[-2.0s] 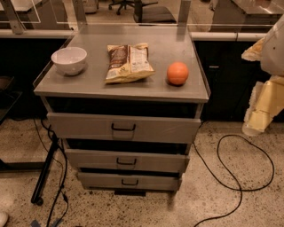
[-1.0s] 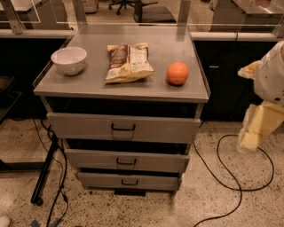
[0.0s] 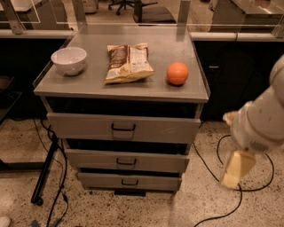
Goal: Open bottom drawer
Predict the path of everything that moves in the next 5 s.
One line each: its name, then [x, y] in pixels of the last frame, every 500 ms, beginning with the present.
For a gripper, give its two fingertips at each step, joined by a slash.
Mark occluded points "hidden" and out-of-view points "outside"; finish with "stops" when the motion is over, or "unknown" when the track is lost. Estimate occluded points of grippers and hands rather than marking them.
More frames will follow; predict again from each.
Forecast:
robot gripper with yellow fingers: [224, 117]/[225, 187] [217, 138]/[217, 204] [216, 145]/[215, 210] [207, 159]/[204, 220] [199, 169]/[195, 224] [191, 179]/[188, 225] [183, 188]/[181, 225] [181, 190]/[178, 225] [178, 192]/[176, 225] [171, 189]/[167, 225] [166, 183]/[161, 223]

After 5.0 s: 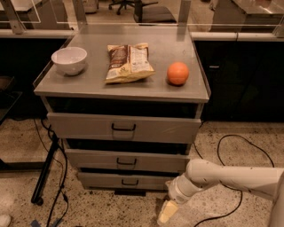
robot gripper with yellow fingers: [166, 183]/[161, 223] [164, 182]/[158, 222] [158, 180]/[151, 219] [154, 180]/[147, 218] [152, 184]/[144, 221] [152, 184]/[143, 220] [153, 184]/[142, 218] [157, 181]/[144, 214] [159, 179]/[146, 211] [155, 177]/[141, 208] [154, 176]/[139, 206]

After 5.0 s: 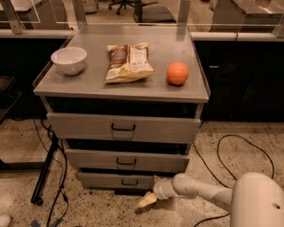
grey drawer with black handle: [130, 180] [130, 180] [130, 180] [130, 180] [130, 180] [130, 180] [130, 181] [129, 184] [129, 187] [128, 189] [128, 194]
robot gripper with yellow fingers: [154, 176]/[139, 206] [153, 175]/[138, 204] [154, 174]/[138, 202] [154, 173]/[138, 201] [152, 173]/[138, 202] [151, 174]/[138, 202] [151, 174]/[138, 204] [153, 178]/[141, 208] [155, 181]/[143, 212] [161, 188]/[149, 218] [171, 201]/[161, 225]

